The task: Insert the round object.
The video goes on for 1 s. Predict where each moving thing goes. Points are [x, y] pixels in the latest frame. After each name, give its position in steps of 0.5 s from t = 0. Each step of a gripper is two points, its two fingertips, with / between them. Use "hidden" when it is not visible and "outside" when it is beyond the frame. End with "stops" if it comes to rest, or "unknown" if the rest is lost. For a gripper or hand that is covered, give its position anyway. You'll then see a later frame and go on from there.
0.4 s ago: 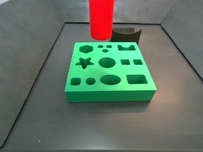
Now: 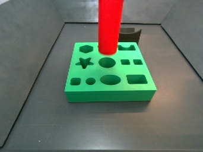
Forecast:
red cylinder peg: [110, 24] [110, 36] [111, 39]
robot gripper: outside [99, 21]/[123, 22] [101, 27]/[124, 27]

